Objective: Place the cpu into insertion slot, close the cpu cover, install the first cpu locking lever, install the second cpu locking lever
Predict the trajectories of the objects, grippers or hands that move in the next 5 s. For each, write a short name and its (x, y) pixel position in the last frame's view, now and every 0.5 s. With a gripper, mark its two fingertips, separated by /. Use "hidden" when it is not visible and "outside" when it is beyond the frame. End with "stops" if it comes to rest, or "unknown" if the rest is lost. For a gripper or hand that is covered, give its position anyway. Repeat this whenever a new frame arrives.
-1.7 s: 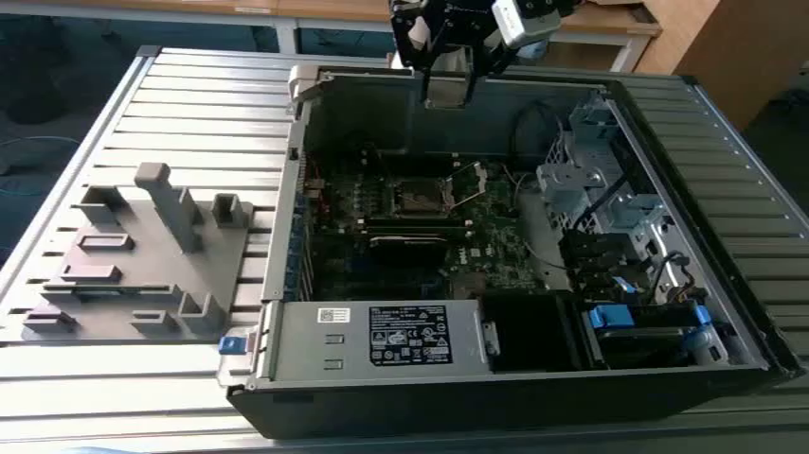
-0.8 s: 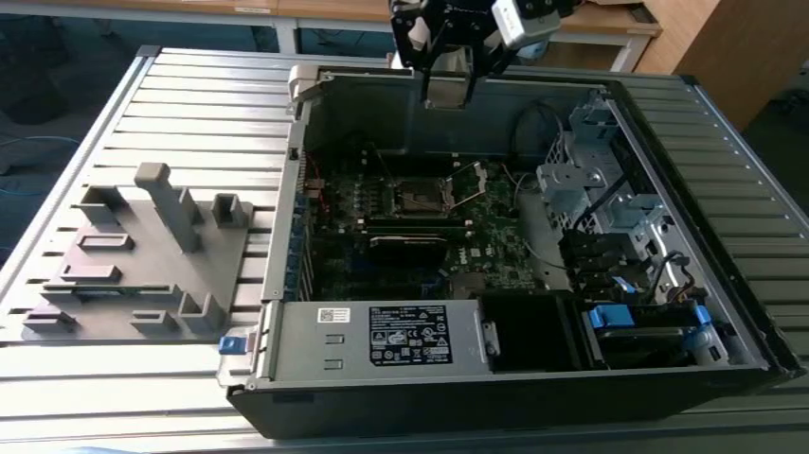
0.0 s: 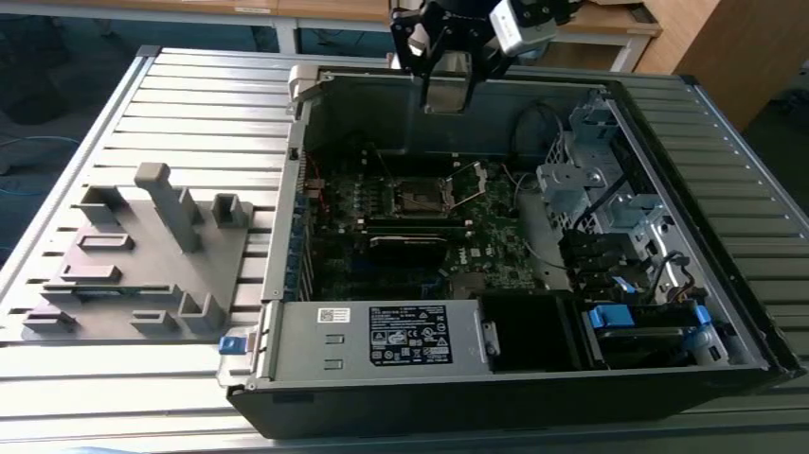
square silver cpu: (445, 98) (444, 101) (443, 104) (443, 107) (440, 111) (438, 115) (437, 119) stops
gripper: (461, 107)/(425, 106) (460, 110)/(425, 109) (460, 111)/(425, 110) (459, 114)/(424, 113) (457, 117)/(422, 116) (455, 122)/(420, 121) (453, 125)/(419, 124) stops

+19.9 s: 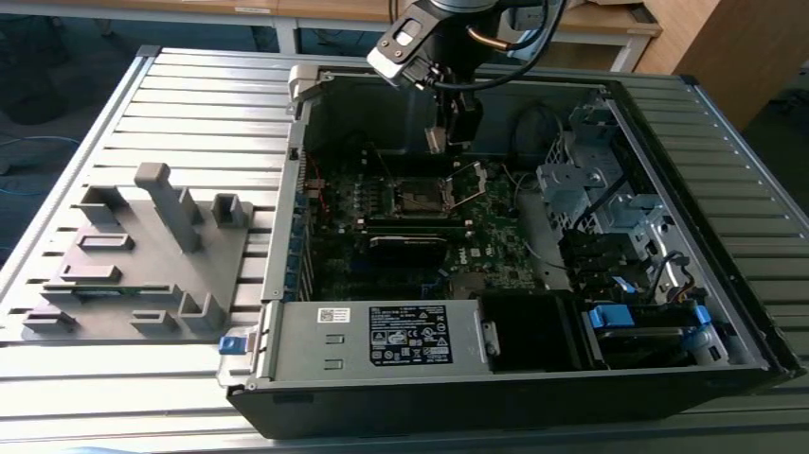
square silver cpu: (437, 139) (437, 139) (436, 140) (435, 140) (432, 140) (430, 140) (428, 141) (426, 141) stops
gripper: (452, 157)/(445, 133) (452, 157)/(445, 133) (452, 158)/(446, 134) (451, 158)/(446, 134) (446, 159)/(441, 135) (446, 159)/(441, 135) (443, 159)/(438, 135) (439, 160)/(434, 136) stops

